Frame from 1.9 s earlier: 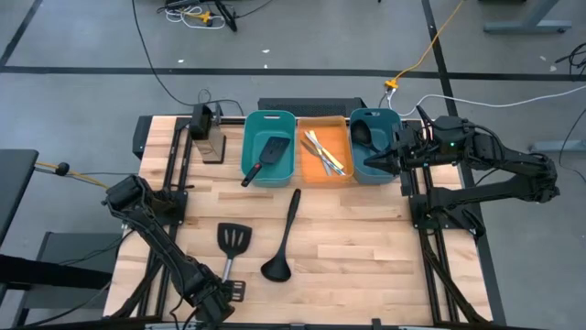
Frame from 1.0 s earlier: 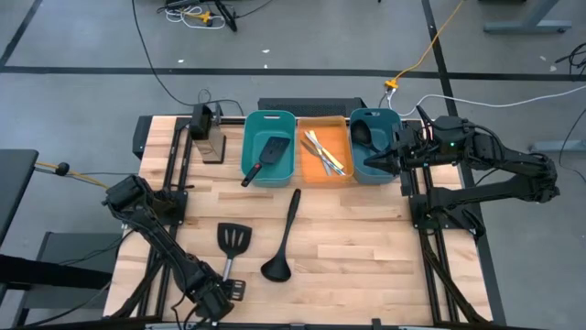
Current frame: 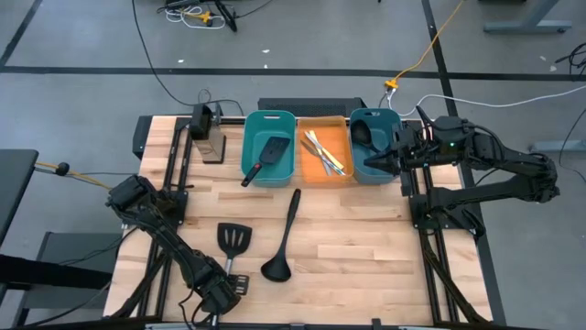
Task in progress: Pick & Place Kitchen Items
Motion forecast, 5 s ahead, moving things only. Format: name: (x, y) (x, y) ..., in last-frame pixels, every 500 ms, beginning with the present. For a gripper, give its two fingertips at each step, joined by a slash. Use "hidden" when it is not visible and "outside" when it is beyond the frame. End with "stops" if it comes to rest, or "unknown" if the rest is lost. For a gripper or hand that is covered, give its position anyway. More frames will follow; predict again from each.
black slotted spatula: (228, 265) (229, 266) (230, 266) (230, 266) (231, 267) (228, 263) (229, 264) (233, 258) (238, 250) (246, 237) (255, 222)
robot's left gripper: (230, 287)/(219, 286) (233, 287)/(223, 286) (230, 286)/(225, 286) (230, 287)/(225, 286) (231, 288)/(226, 287) (229, 282)/(224, 282) (230, 285)/(225, 284) (233, 277)/(228, 277) (240, 268)/(235, 268) (250, 256)/(245, 257) (259, 246)/(254, 247)

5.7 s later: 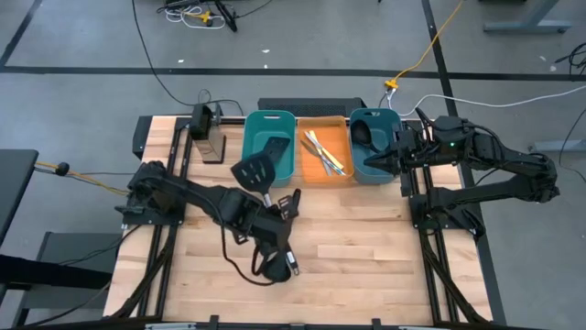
black slotted spatula: (267, 201) (274, 182) (278, 163) (271, 150) (245, 135) (232, 114) (238, 95) (252, 90) (261, 96) (268, 106) (268, 113)
robot's left gripper: (279, 220)/(274, 222) (289, 199)/(285, 203) (294, 173)/(291, 178) (290, 160)/(288, 165) (267, 138)/(267, 144) (246, 103)/(248, 110) (253, 79)/(256, 85) (262, 72)/(265, 77) (271, 81)/(274, 85) (276, 89)/(279, 93) (272, 95)/(276, 98)

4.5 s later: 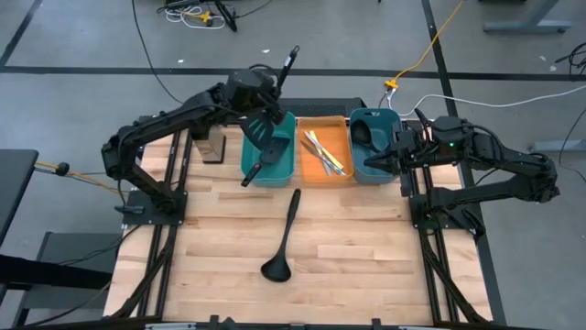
black slotted spatula: (268, 106) (268, 113) (267, 117) (266, 120) (269, 123) (274, 126) stops
robot's left gripper: (276, 89)/(279, 93) (272, 95)/(276, 98) (270, 102)/(274, 104) (269, 107)/(272, 109) (268, 106)/(272, 109) (268, 107)/(272, 109) (272, 108)/(276, 111) (286, 100)/(290, 103) (296, 110)/(297, 111) (302, 123)/(302, 123) (300, 138)/(300, 138)

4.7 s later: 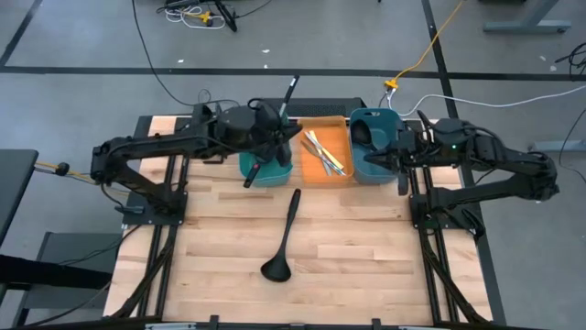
robot's left gripper: (302, 127)/(302, 128) (301, 152)/(301, 152) (302, 183)/(302, 183) (301, 187)/(301, 187) (300, 199)/(300, 200) (300, 203)/(300, 203) (301, 201)/(301, 201) (300, 198)/(300, 198) (304, 208)/(304, 208) (304, 218)/(304, 218) (304, 215)/(303, 218)
robot's right gripper: (364, 159)/(364, 158) (370, 161)/(370, 161) (372, 168)/(372, 168) (374, 174)/(374, 174) (374, 175)/(374, 175) (374, 176)/(374, 176) (374, 177)/(374, 175) (374, 177)/(374, 175) (375, 183)/(374, 182) stops

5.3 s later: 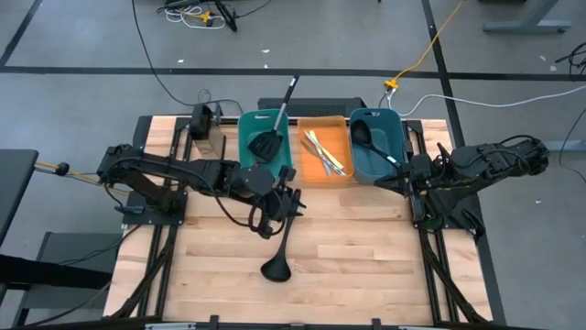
robot's left gripper: (305, 208)/(302, 214) (297, 206)/(291, 218) (297, 213)/(288, 223) (291, 218)/(281, 225) (291, 221)/(280, 227) (290, 225)/(279, 230) (292, 227)/(281, 232) (292, 234)/(279, 238) (289, 238)/(277, 240) stops
robot's right gripper: (375, 185)/(374, 183) (371, 186)/(371, 185) (369, 189)/(369, 188) (368, 191)/(368, 190) (368, 191)/(368, 190) (368, 191)/(368, 190) (368, 191)/(368, 190) (368, 191)/(368, 190) (365, 193)/(365, 192) stops

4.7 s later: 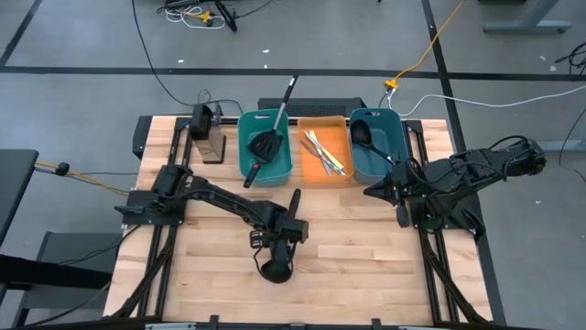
black ladle: (282, 244) (282, 243) (282, 242) (282, 242) (283, 243) (289, 245) (295, 248) (303, 251) (307, 250) (303, 234) (300, 209)
robot's left gripper: (290, 240)/(278, 243) (289, 240)/(277, 242) (287, 240)/(279, 242) (285, 241)/(280, 241) (285, 241)/(281, 241) (287, 241)/(283, 242) (298, 245)/(294, 246) (303, 248)/(299, 249) (310, 247)/(307, 249) (304, 231)/(301, 235) (302, 208)/(299, 212)

